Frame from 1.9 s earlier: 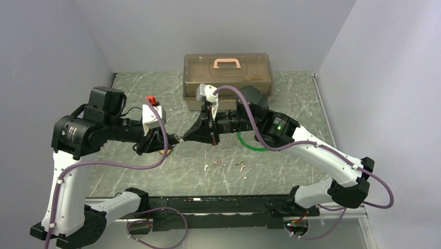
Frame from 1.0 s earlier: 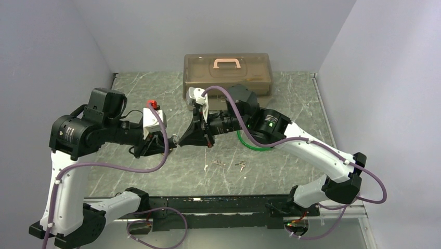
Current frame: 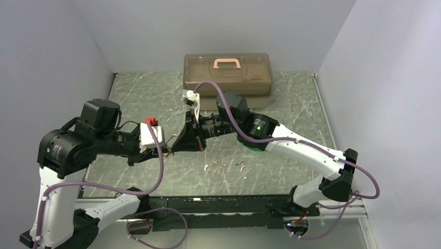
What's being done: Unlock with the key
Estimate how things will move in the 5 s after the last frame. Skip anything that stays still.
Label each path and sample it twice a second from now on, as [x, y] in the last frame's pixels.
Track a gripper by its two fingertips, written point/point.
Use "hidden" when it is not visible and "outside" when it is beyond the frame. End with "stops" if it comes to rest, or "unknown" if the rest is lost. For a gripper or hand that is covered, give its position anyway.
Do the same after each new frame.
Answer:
black cable lock: [147, 151] [149, 150] [151, 150] [151, 149] [151, 149] [148, 148] [146, 142] [145, 134] [145, 128] [153, 133] [161, 141]
small silver key: [171, 149] [174, 148] [177, 148] [178, 148] [177, 148] [174, 148] [172, 145] [172, 142] [173, 136] [181, 138] [188, 145]
robot's left gripper: [164, 150]/[164, 154] [169, 152]/[169, 156] [170, 152]/[170, 155] [171, 151]/[171, 155] [171, 151]/[170, 154] [166, 146]/[167, 150] [162, 140]/[162, 144] [164, 132]/[164, 136] [168, 127]/[168, 130] [167, 127]/[167, 131] [180, 143]/[179, 147]
robot's right gripper: [171, 150]/[171, 148] [177, 150]/[180, 135] [181, 146]/[181, 141] [181, 150]/[181, 146] [177, 149]/[177, 149] [173, 147]/[173, 147] [169, 144]/[169, 144] [170, 141]/[170, 141] [175, 137]/[176, 134] [201, 129]/[203, 113] [183, 155]/[183, 127]

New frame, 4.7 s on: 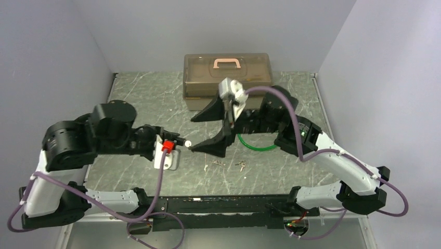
black cable lock: [160, 140] [163, 143] [167, 143] [166, 143] [165, 141] [168, 132] [166, 119] [160, 112] [158, 109] [155, 109] [153, 111]
robot's left gripper: [178, 138]/[178, 143] [178, 143]/[178, 148] [179, 143]/[178, 147] [174, 133]/[173, 154] [166, 141]/[166, 142] [164, 117]/[165, 150] [167, 117]/[167, 145] [164, 109]/[168, 122] [163, 111]/[166, 122] [162, 108]/[166, 119] [164, 112]/[164, 112]
robot's right gripper: [191, 146]/[191, 119] [181, 154]/[182, 132] [178, 147]/[178, 140] [181, 148]/[182, 144] [182, 146]/[183, 142] [192, 133]/[194, 129] [187, 116]/[189, 113] [179, 118]/[180, 115] [178, 116]/[179, 113] [176, 116]/[177, 113] [172, 117]/[173, 114]

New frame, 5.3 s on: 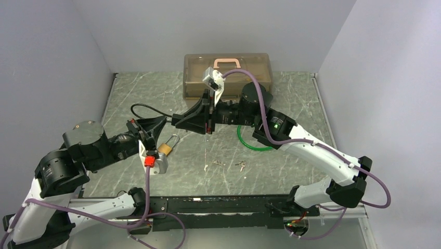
black cable lock: [156, 114] [163, 118] [174, 116] [168, 122] [166, 125] [164, 128] [171, 126] [175, 126] [172, 126] [167, 130] [161, 133]
robot's left gripper: [165, 119]/[165, 119] [171, 122]/[171, 122] [153, 120]/[157, 142] [174, 121]/[173, 137] [176, 122]/[175, 130] [177, 123]/[177, 123] [181, 121]/[181, 121] [186, 120]/[186, 120] [177, 121]/[177, 121] [165, 127]/[165, 127] [168, 131]/[168, 131]
robot's right gripper: [177, 122]/[178, 119] [184, 126]/[185, 123] [195, 123]/[196, 120] [186, 130]/[187, 127] [185, 132]/[186, 129] [184, 133]/[185, 129] [191, 129]/[192, 125] [198, 127]/[199, 124] [192, 124]/[193, 118] [191, 127]/[193, 111] [179, 139]/[179, 123]

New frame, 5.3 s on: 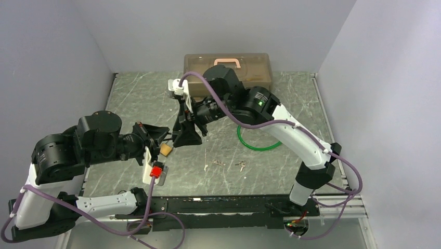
black cable lock: [157, 136] [160, 135] [163, 134] [165, 133] [164, 134] [162, 135] [166, 133] [180, 128] [193, 122] [188, 134] [185, 138]
robot's left gripper: [169, 132]/[169, 132] [171, 133]/[171, 133] [173, 136]/[173, 136] [179, 128]/[179, 128] [184, 119]/[184, 119] [185, 118]/[185, 118] [174, 129]/[174, 129] [191, 131]/[191, 131] [172, 114]/[173, 133] [182, 113]/[183, 141] [186, 125]/[185, 139]
robot's right gripper: [174, 145]/[173, 131] [173, 144]/[173, 139] [174, 145]/[174, 140] [183, 135]/[184, 131] [191, 127]/[192, 123] [190, 128]/[191, 124] [179, 139]/[180, 135] [197, 135]/[198, 132] [208, 124]/[209, 121] [197, 135]/[197, 130] [198, 140]/[198, 135]

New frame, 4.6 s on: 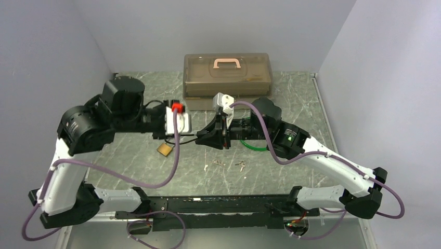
black cable lock: [185, 139] [185, 138] [183, 138] [180, 141] [182, 136] [183, 132] [176, 140] [171, 133] [170, 128] [170, 124] [172, 130]
small silver key: hidden hidden [212, 134] [211, 138] [219, 133] [229, 127] hidden hidden hidden hidden hidden
robot's left gripper: [187, 118]/[188, 130] [186, 132]/[184, 147] [189, 136]/[188, 138] [190, 143]/[190, 143] [185, 140]/[185, 141] [160, 105]/[168, 135] [139, 86]/[156, 112] [139, 116]/[154, 135] [135, 119]/[151, 136] [133, 118]/[151, 134] [130, 115]/[149, 132]
robot's right gripper: [196, 140]/[197, 135] [197, 140]/[197, 135] [196, 140]/[196, 135] [194, 144]/[194, 139] [204, 133]/[205, 128] [207, 131]/[208, 126] [198, 139]/[199, 135] [188, 129]/[190, 126] [189, 131]/[190, 128] [190, 134]/[192, 130] [189, 146]/[196, 131]

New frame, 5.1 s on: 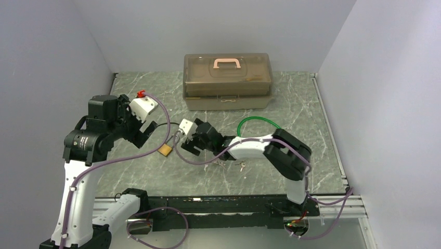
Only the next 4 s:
robot's left gripper: [130, 116]/[149, 133] [132, 124]/[150, 140] [136, 135]/[152, 150] [137, 139]/[152, 153] [137, 139]/[153, 153] [137, 139]/[152, 153] [125, 138]/[144, 148] [126, 133]/[145, 143] [124, 134]/[143, 143]
robot's right gripper: [190, 145]/[199, 129] [210, 126]/[228, 119] [234, 157]/[249, 157] [237, 161]/[245, 161] [231, 157]/[236, 156] [216, 147]/[226, 145] [178, 143]/[188, 140] [173, 139]/[182, 136] [174, 142]/[179, 140]

